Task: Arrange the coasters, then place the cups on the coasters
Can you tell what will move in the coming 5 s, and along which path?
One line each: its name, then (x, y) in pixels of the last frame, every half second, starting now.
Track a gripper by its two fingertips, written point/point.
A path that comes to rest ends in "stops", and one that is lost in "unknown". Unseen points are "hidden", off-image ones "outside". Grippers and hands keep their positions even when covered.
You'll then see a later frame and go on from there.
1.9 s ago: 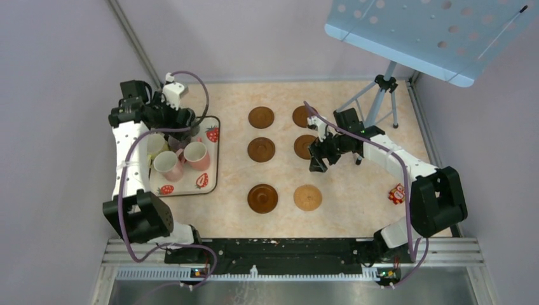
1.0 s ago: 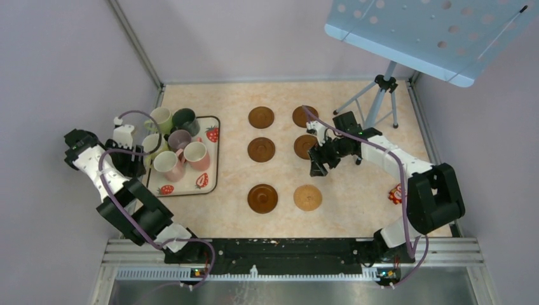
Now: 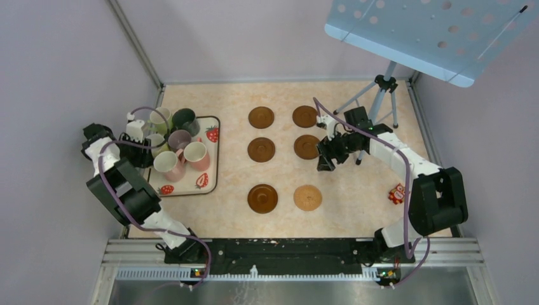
pale yellow mug: (155, 147) (156, 145) (152, 136) (147, 127) (154, 112) (218, 90) (274, 97) (293, 94) (291, 95) stops
robot's left gripper: (145, 160)/(155, 162) (150, 162)/(157, 164) (155, 165)/(157, 165) (151, 162)/(154, 163) (143, 133)/(145, 133) (216, 102)/(219, 104) (273, 109)/(274, 111) (286, 107)/(288, 109) (280, 110)/(282, 112) stops
robot's right gripper: (318, 168)/(328, 158) (317, 168)/(327, 158) (317, 168)/(327, 158) (318, 167)/(327, 157) (319, 163)/(328, 153) (322, 161)/(333, 153) (329, 160)/(343, 151) (328, 155)/(340, 149) (311, 141)/(323, 136) (308, 144)/(319, 139) (309, 145)/(318, 141)

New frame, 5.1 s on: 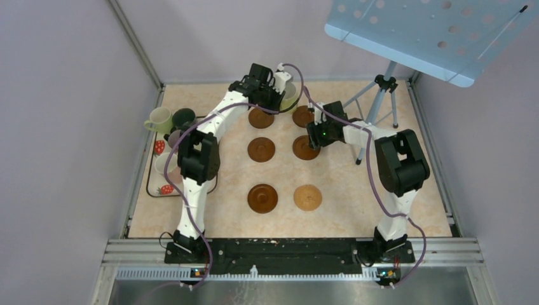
pale yellow mug: (287, 96) (286, 96) (286, 96) (294, 91) (302, 102) (305, 104) stops
robot's left gripper: (277, 110)/(279, 112) (277, 110)/(279, 112) (278, 111)/(279, 112) (284, 104)/(286, 105) (292, 114)/(293, 116) (293, 114)/(295, 116) (294, 116)/(296, 117) stops
robot's right gripper: (309, 146)/(318, 142) (311, 149)/(319, 145) (309, 149)/(323, 143) (318, 132)/(333, 127) (324, 135)/(339, 129) stops

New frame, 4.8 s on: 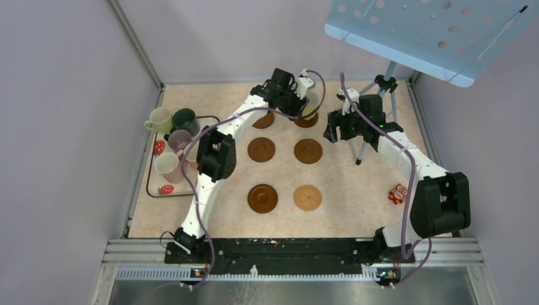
robot's left gripper: (294, 110)/(301, 117) (294, 114)/(299, 120) (294, 112)/(299, 117) (292, 110)/(300, 119) (267, 98)/(281, 112) (207, 108)/(224, 119) (170, 130)/(187, 140) (166, 139)/(178, 146) (137, 128)/(150, 136) (136, 122)/(147, 133) (147, 123)/(155, 134)
robot's right gripper: (325, 134)/(340, 128) (325, 134)/(340, 128) (325, 134)/(340, 128) (324, 134)/(339, 129) (322, 137)/(336, 131) (321, 142)/(334, 136) (320, 145)/(333, 138) (320, 145)/(332, 138) (319, 146)/(331, 139) (319, 147)/(330, 140) (318, 150)/(330, 143)

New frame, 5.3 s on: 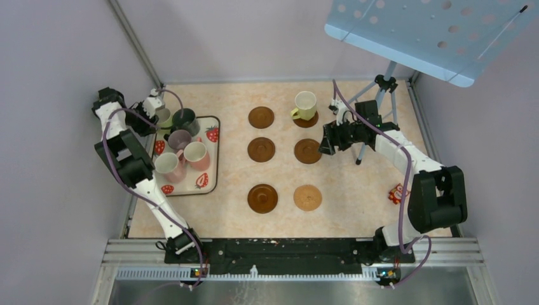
light green mug: (161, 120) (162, 121) (157, 116) (152, 108) (165, 103) (211, 100) (256, 98) (260, 104) (261, 110) stops
robot's left gripper: (151, 125)/(156, 132) (154, 129)/(156, 132) (155, 130)/(156, 132) (149, 127)/(151, 128) (144, 102)/(146, 103) (221, 86)/(223, 87) (249, 102)/(251, 103) (253, 112)/(255, 113) (253, 116)/(255, 117) (253, 115)/(254, 116) (248, 114)/(256, 120)

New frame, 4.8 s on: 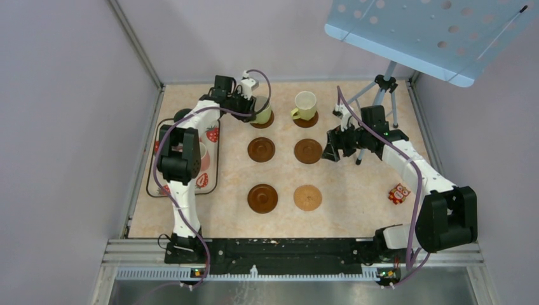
mauve mug with black handle: hidden hidden (179, 142) (179, 142) (179, 142) (179, 141) (181, 140) (184, 139) (185, 139) (185, 139) (182, 130)
robot's left gripper: (250, 114)/(256, 118) (237, 108)/(252, 118) (176, 114)/(194, 124) (153, 128)/(167, 138) (153, 127)/(160, 143) (162, 128)/(164, 144) (169, 131)/(170, 144) (173, 144)/(174, 151) (176, 145)/(177, 150) (174, 148)/(174, 150) (170, 137)/(171, 139)

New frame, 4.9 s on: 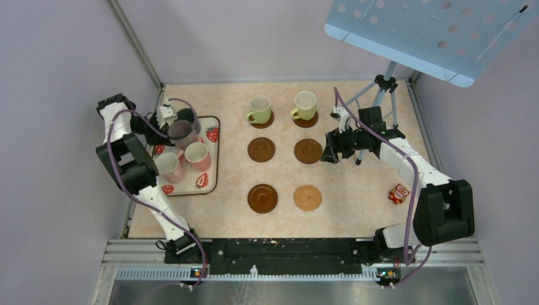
mauve mug with black handle: (182, 134) (180, 111) (235, 101) (279, 125) (307, 142) stops
robot's left gripper: (171, 141)/(172, 143) (170, 120)/(172, 122) (221, 108)/(223, 110) (282, 143)/(284, 145) (293, 150)/(295, 152) (298, 150)/(300, 152) (298, 151)/(300, 153) (299, 148)/(307, 155) (294, 141)/(308, 156) (235, 109)/(250, 124) (156, 102)/(172, 115)
robot's right gripper: (321, 158)/(332, 151) (321, 158)/(332, 151) (324, 156)/(338, 147) (330, 155)/(346, 148) (334, 154)/(351, 147) (334, 154)/(351, 147) (334, 154)/(351, 147) (334, 154)/(351, 148) (334, 154)/(351, 148) (329, 160)/(344, 151) (326, 161)/(340, 151)

